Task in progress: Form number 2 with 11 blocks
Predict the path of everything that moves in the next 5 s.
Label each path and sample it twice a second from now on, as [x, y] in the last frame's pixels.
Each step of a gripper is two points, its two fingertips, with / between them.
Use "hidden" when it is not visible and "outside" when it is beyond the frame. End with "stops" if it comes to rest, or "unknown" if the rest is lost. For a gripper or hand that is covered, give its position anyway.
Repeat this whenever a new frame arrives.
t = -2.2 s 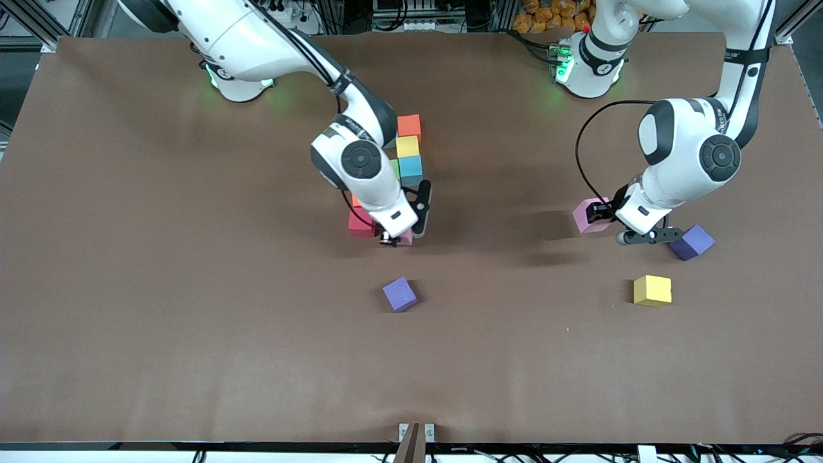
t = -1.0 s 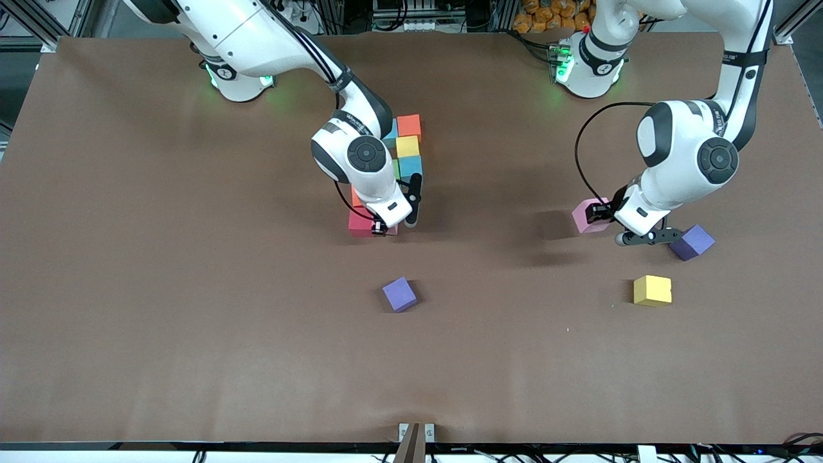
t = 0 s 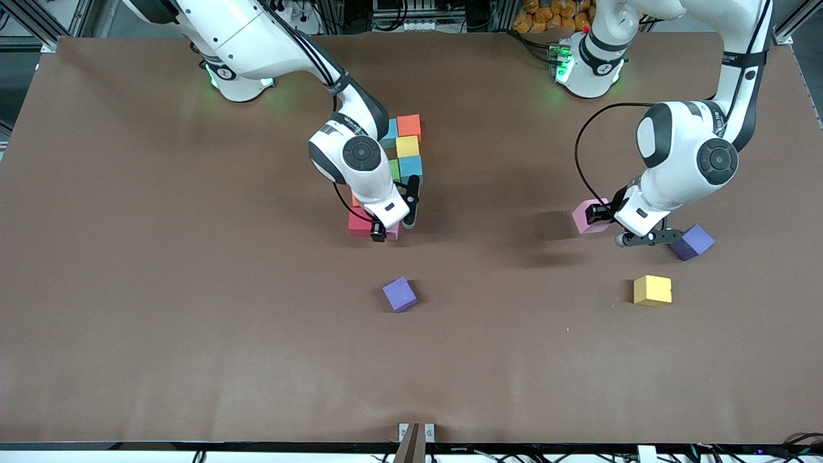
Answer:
pink block: [592, 216] [591, 219] [572, 225] [535, 225] [496, 228] [455, 226] [428, 224] [422, 224] stops
robot's left gripper: [589, 222]/[609, 220] [590, 224]/[609, 223] [573, 232]/[591, 225] [539, 233]/[554, 220] [499, 237]/[511, 221] [456, 235]/[463, 216] [432, 234]/[436, 215] [427, 232]/[430, 213] stops
robot's right gripper: [383, 236]/[387, 211] [381, 238]/[386, 207] [377, 233]/[382, 202] [365, 222]/[374, 189] [234, 251]/[262, 218] [101, 259]/[139, 239] [43, 255]/[86, 245] [41, 231]/[82, 231] [41, 209]/[86, 210] [27, 187]/[74, 189] [15, 178]/[64, 180]

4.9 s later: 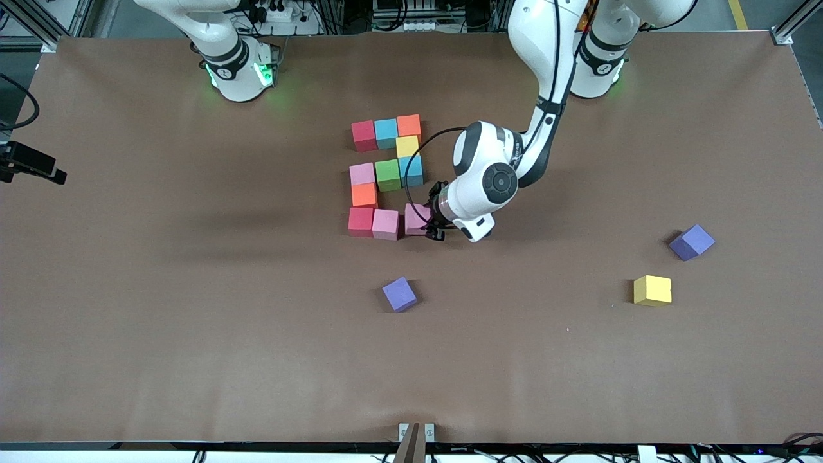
robot's right gripper: [15, 178]/[64, 180] [8, 179]/[57, 180] [2, 176]/[53, 179] [32, 174]/[83, 177] [8, 171]/[59, 178] stops

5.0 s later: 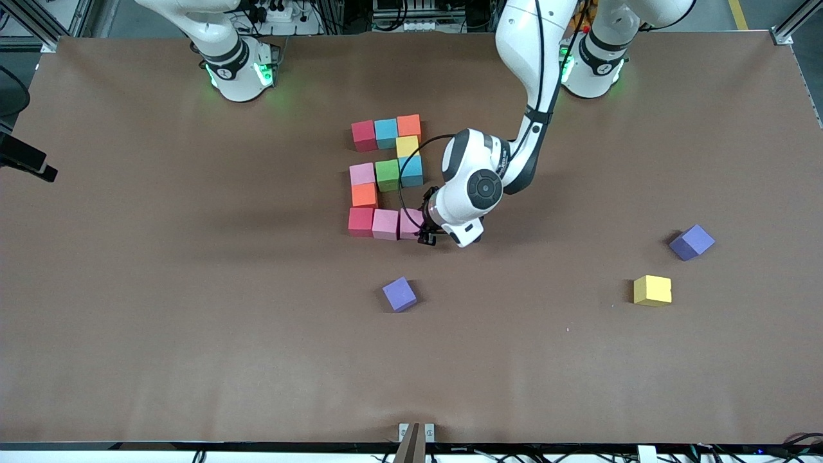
robot's left gripper: [417, 234]/[419, 213] [417, 239]/[420, 207] [415, 241]/[419, 208] [442, 261]/[449, 227] [509, 268]/[534, 239] [596, 263]/[634, 243] [673, 228]/[723, 219] [655, 192]/[709, 188] [654, 181]/[709, 177] [677, 182]/[729, 175] [689, 177]/[741, 170]

